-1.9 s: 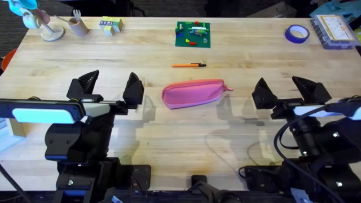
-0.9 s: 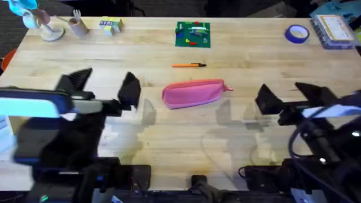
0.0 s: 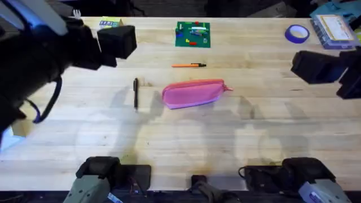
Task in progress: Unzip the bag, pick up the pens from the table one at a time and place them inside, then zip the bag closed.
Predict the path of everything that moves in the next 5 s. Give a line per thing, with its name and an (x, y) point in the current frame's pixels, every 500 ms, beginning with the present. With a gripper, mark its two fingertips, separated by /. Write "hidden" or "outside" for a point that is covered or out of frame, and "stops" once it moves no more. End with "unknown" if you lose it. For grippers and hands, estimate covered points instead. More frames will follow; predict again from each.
robot's left gripper: (83, 19)/(125, 25) (113, 39)/(146, 55) (135, 59)/(153, 94) (136, 61)/(152, 96) (146, 70)/(156, 101) (157, 73)/(163, 98) (166, 78)/(171, 99) (174, 86)/(175, 96) (174, 90)/(174, 90) stops
robot's right gripper: (300, 51)/(343, 50) (298, 49)/(342, 48) (299, 49)/(342, 48) (299, 49)/(342, 48) (299, 49)/(342, 48) (299, 48)/(343, 46) (299, 48)/(343, 46) (299, 48)/(343, 46) (297, 53)/(339, 52) (271, 70)/(304, 60) (248, 80)/(271, 68)

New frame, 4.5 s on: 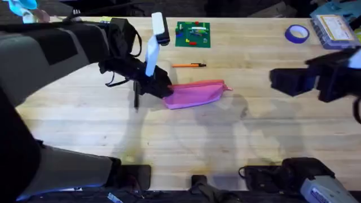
robot's right gripper: (271, 70)/(304, 60) (248, 80)/(271, 68) (245, 83)/(266, 73) (251, 93)/(267, 70) (253, 99)/(261, 70) (251, 97)/(258, 68) (239, 98)/(244, 73) (235, 98)/(238, 76) (229, 97)/(231, 75) (223, 101)/(224, 81) (223, 95)/(223, 83)

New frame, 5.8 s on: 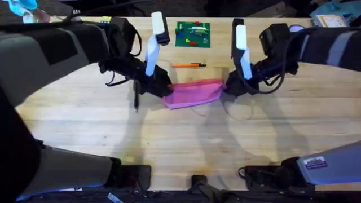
robot's left gripper: (175, 90)/(175, 90) (175, 90)/(175, 90) (175, 90)/(175, 90) (174, 90)/(174, 90) (174, 89)/(174, 89) (174, 89)/(174, 90) (174, 89)/(174, 89) (174, 85)/(175, 94) (173, 80)/(176, 101) (161, 67)/(167, 96) (146, 68)/(157, 99)
robot's right gripper: (223, 90)/(223, 90) (229, 80)/(229, 80) (220, 84)/(220, 84) (203, 84)/(203, 84) (181, 83)/(180, 83) (174, 86)/(174, 86) (174, 98)/(172, 65) (188, 98)/(188, 60) (195, 101)/(196, 61) (193, 93)/(200, 56) (199, 83)/(205, 49)

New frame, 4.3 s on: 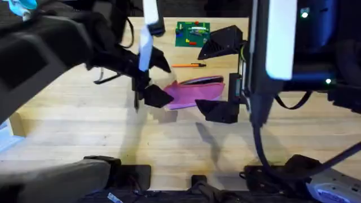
robot's left gripper: (171, 71)/(175, 96) (149, 65)/(158, 96) (146, 69)/(157, 100) stops
robot's right gripper: (195, 100)/(198, 60) (194, 85)/(202, 51) (201, 86)/(203, 52) (200, 72)/(200, 71) (197, 82)/(197, 82) (195, 84)/(195, 84) (193, 82)/(193, 82) (194, 86)/(194, 86) (194, 88)/(194, 88) (195, 100)/(193, 77) (198, 103)/(195, 79)

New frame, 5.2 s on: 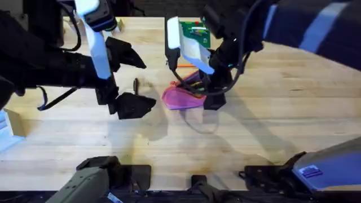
robot's left gripper: (146, 67)/(157, 97) (146, 64)/(156, 95) (146, 62)/(156, 93) (144, 63)/(155, 94) (131, 52)/(151, 76) (113, 54)/(141, 59) (113, 62)/(142, 64) (105, 68)/(136, 68) (111, 77)/(141, 74) (120, 84)/(147, 82) (126, 91)/(150, 90)
robot's right gripper: (202, 103)/(199, 78) (202, 93)/(206, 67) (202, 87)/(214, 62) (216, 79)/(235, 49) (249, 76)/(278, 38) (250, 80)/(283, 51) stops

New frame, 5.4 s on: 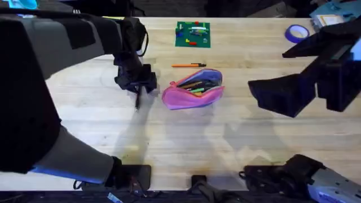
black pen: (139, 94) (139, 95) (157, 72) (175, 49) (185, 49) (190, 65) (195, 81) (196, 85) stops
robot's left gripper: (138, 90)/(148, 90) (141, 89)/(141, 89) (143, 63)/(144, 63) (177, 28)/(177, 28) (213, 41)/(213, 41) (215, 75)/(215, 75) (198, 85)/(198, 85) (189, 77)/(208, 93) (190, 72)/(209, 89) (160, 45)/(184, 57) (158, 37)/(182, 50)

